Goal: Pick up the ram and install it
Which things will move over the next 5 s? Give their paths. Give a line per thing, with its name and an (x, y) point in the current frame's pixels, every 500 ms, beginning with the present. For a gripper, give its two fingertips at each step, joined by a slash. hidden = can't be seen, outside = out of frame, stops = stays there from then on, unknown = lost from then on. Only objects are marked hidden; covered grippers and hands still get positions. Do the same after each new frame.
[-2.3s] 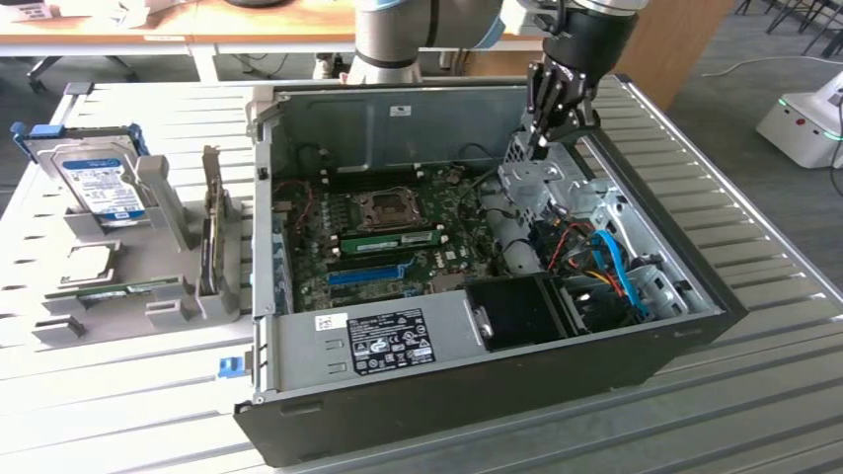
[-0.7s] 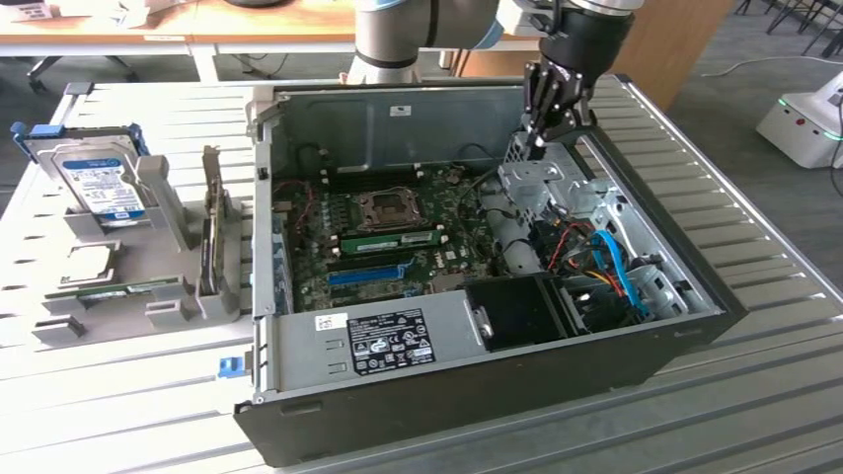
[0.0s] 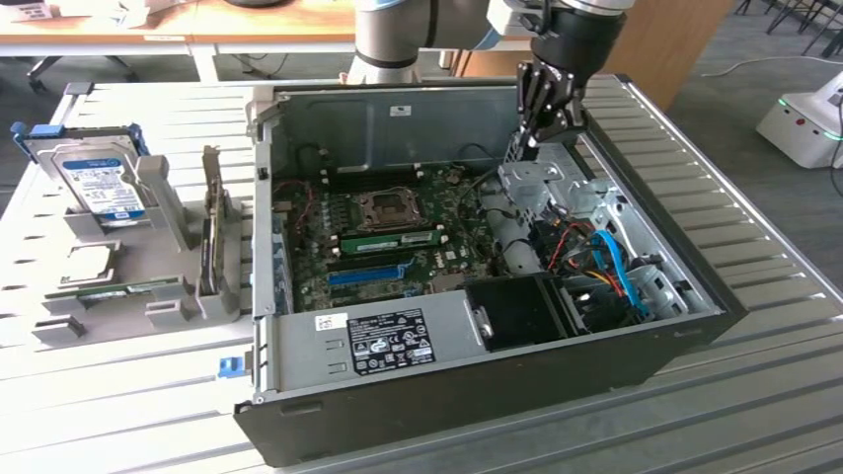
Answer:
black robot gripper: (526, 158)/(528, 161) (522, 158)/(525, 161) (519, 158)/(521, 161) (514, 159)/(517, 161) (510, 159)/(513, 162) (505, 160)/(508, 163) (500, 161)/(503, 163) (495, 161)/(498, 164) (490, 162)/(493, 165) (482, 163)/(485, 165) (474, 164)/(477, 166)

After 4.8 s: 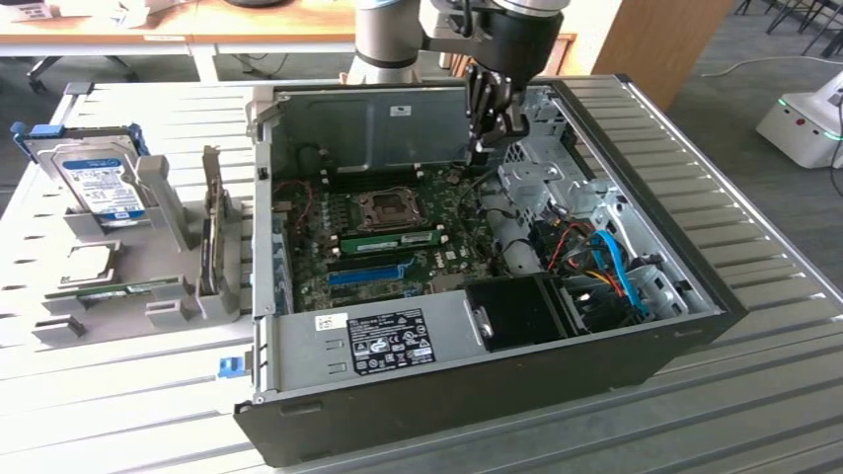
black robot gripper: (477, 163)/(479, 166) (470, 164)/(473, 167) (464, 165)/(467, 167) (460, 165)/(463, 167) (458, 165)/(460, 167) (458, 165)/(460, 167) (456, 165)/(458, 167) (451, 166)/(452, 168) (445, 166)/(447, 169) (440, 167)/(441, 170) (434, 168)/(435, 170)

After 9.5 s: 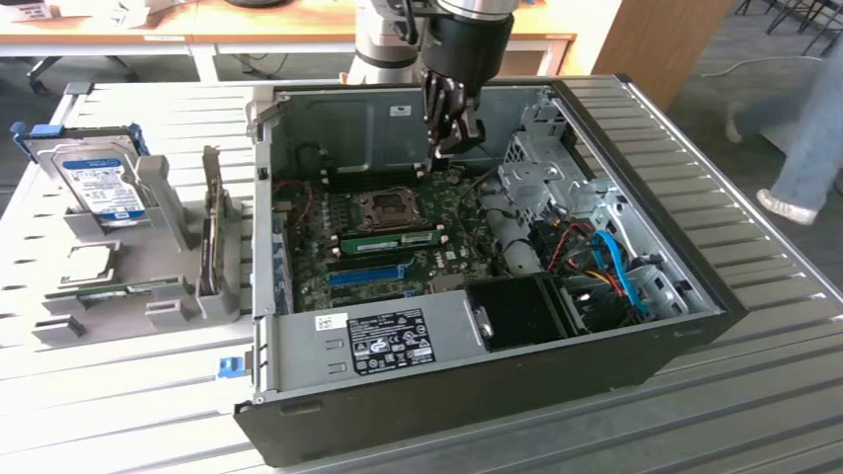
black robot gripper: (437, 169)/(439, 171) (439, 170)/(440, 172) (440, 171)/(442, 173) (442, 172)/(443, 175) (442, 175)/(443, 178) (441, 180)/(442, 183) (440, 185)/(441, 187) (439, 190)/(440, 192) (439, 192)/(440, 195) (438, 196)/(439, 198) (437, 200)/(438, 202)

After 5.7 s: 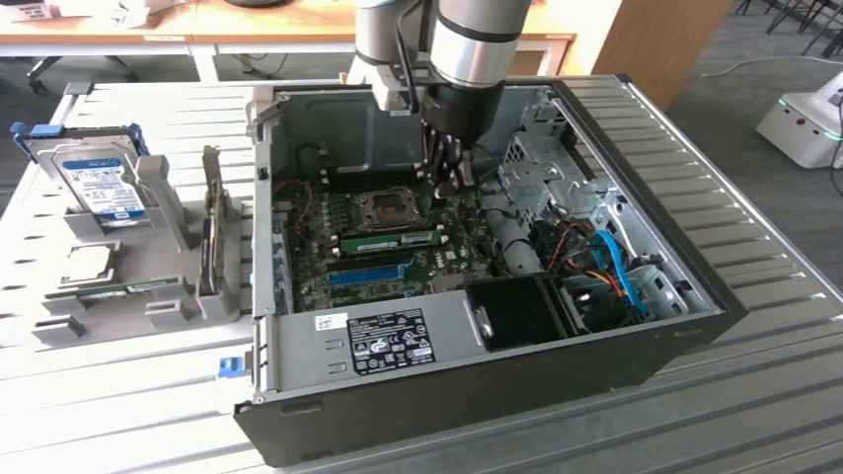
black robot gripper: (436, 207)/(437, 209) (435, 210)/(437, 212) (435, 213)/(436, 215) (435, 215)/(436, 218) (435, 217)/(436, 220) (435, 219)/(436, 222) stops

